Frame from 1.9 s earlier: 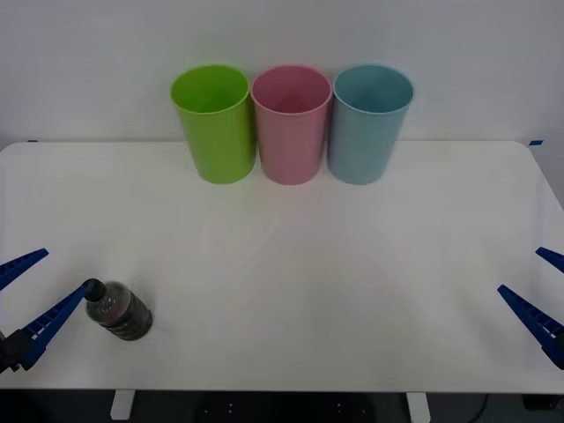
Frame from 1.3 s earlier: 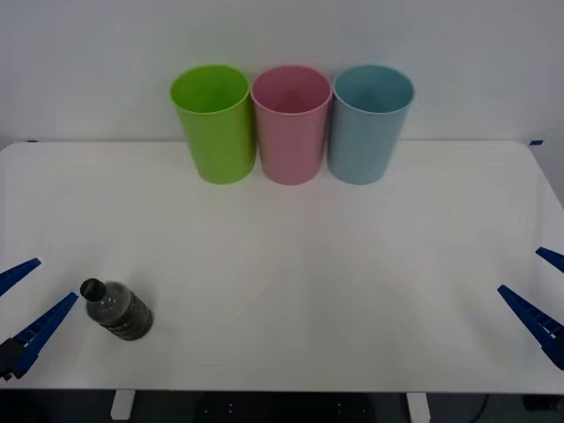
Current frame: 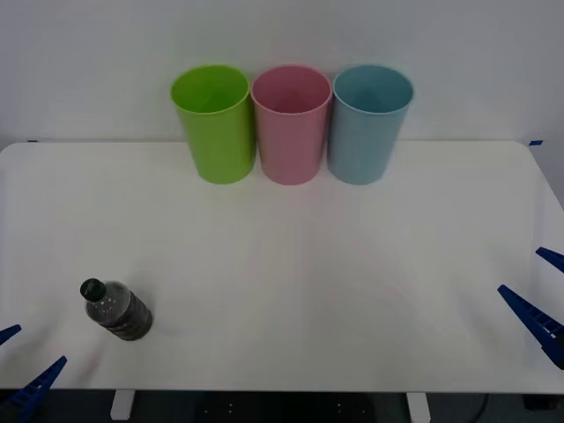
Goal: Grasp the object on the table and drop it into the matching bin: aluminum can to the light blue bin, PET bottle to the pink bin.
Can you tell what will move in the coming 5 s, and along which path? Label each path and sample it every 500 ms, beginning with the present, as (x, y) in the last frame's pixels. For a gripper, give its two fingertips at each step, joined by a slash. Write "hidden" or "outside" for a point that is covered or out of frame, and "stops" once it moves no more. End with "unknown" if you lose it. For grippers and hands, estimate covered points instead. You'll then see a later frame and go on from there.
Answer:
PET bottle with black cap: (118, 310) (118, 310) (118, 310) (118, 310) (118, 310) (112, 305) (104, 298) (93, 286) (63, 246) (64, 195) (104, 133)
robot's left gripper: (60, 360)/(18, 331) (89, 351)/(50, 322) (116, 337)/(80, 308) (136, 326)/(101, 298) (148, 318)/(115, 290) (142, 313)/(123, 297) (132, 307)/(124, 300) (116, 285)/(108, 279) (81, 245)/(72, 241) (91, 194)/(84, 191) (120, 133)/(113, 130)

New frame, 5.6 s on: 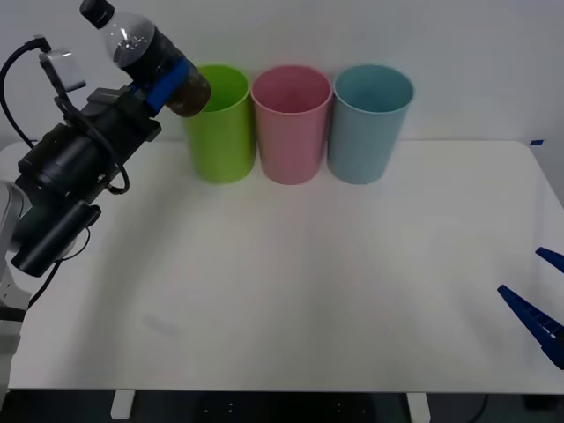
PET bottle with black cap: (152, 59) (205, 37) (250, 23) (277, 15) (284, 18) (284, 82) (288, 131) (289, 135) (286, 133) (291, 132) (287, 136)
robot's left gripper: (179, 61)/(172, 61) (227, 39)/(218, 39) (268, 25)/(258, 25) (291, 15)/(280, 14) (296, 15)/(284, 14) (311, 16)/(270, 13) (307, 17)/(256, 17) (272, 33)/(227, 33) (218, 73)/(179, 67) (145, 129)/(107, 112) (78, 190)/(38, 163)

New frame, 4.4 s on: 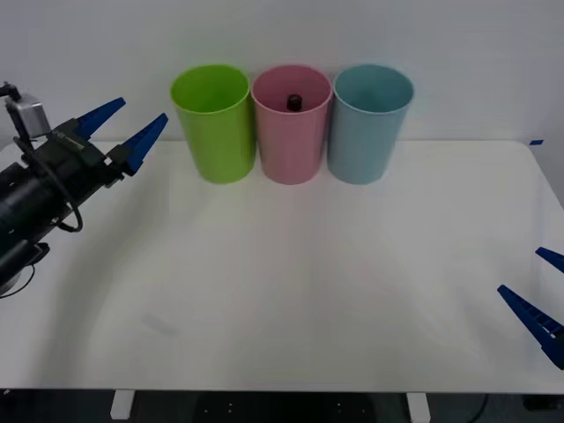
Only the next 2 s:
robot's left gripper: (161, 118)/(123, 103) (89, 178)/(50, 153) (49, 232)/(7, 198) (17, 267)/outside outside

